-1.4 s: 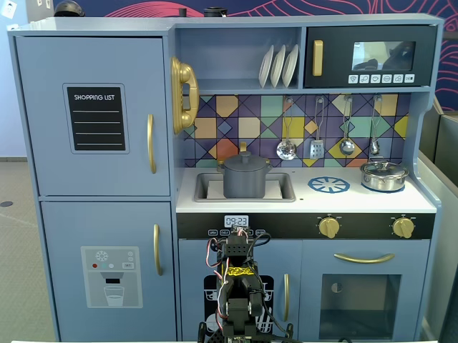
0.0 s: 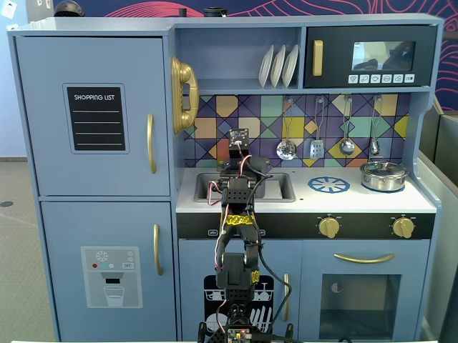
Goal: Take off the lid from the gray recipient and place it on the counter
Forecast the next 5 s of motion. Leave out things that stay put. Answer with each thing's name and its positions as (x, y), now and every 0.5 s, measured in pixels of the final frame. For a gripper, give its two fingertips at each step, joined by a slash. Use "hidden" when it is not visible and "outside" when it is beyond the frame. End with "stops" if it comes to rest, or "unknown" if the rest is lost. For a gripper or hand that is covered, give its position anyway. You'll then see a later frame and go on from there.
gray pot lid: (245, 161) (245, 161) (245, 161) (245, 161) (241, 154) (259, 142) (304, 165) (325, 187) (326, 194) stops
black robot gripper: (237, 161)/(244, 161) (237, 150)/(252, 150) (238, 154)/(253, 154) (240, 156)/(250, 156) (236, 148)/(244, 148) (253, 137)/(262, 138) (299, 159)/(307, 161) (320, 179)/(328, 182) (321, 186)/(330, 189) (318, 186)/(332, 190) (307, 177)/(322, 182)

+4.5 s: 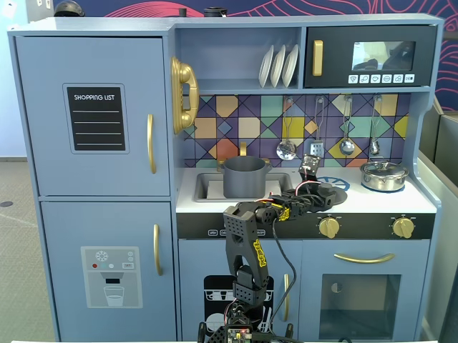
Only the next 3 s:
black robot gripper: (318, 186)/(332, 190) (307, 177)/(322, 182) (280, 204)/(291, 207) (254, 231)/(260, 232) (238, 247)/(242, 247) stops

